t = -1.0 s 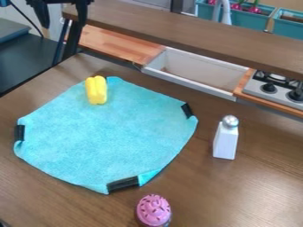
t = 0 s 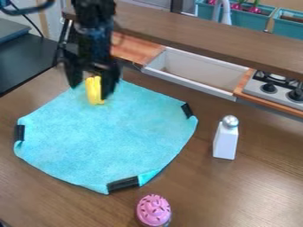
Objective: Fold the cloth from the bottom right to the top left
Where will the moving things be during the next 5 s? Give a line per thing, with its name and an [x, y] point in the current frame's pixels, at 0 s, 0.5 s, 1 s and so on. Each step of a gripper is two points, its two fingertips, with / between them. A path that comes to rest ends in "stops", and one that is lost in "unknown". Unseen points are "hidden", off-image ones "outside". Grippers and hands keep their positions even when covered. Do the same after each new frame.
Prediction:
turquoise cloth: [106, 135] [106, 135] [106, 135] [106, 135] [106, 135] [106, 135] [106, 135] [105, 134] [104, 134] [101, 124] [100, 120]
black robot gripper: [74, 87]/[105, 99] [89, 115]/[111, 134] [97, 139]/[113, 165] [104, 155]/[117, 185] [108, 162]/[120, 191] [108, 167]/[119, 196] [109, 173]/[120, 198] [110, 178]/[118, 194] [110, 182]/[115, 188] [103, 145]/[107, 148] [95, 111]/[98, 113]

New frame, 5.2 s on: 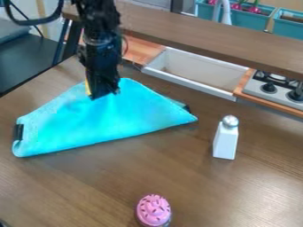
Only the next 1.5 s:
turquoise cloth: [99, 118] [100, 107] [99, 97] [98, 92]
black robot gripper: [92, 97]/[95, 100] [93, 79]/[96, 81] [92, 65]/[95, 68] [90, 59]/[93, 62]

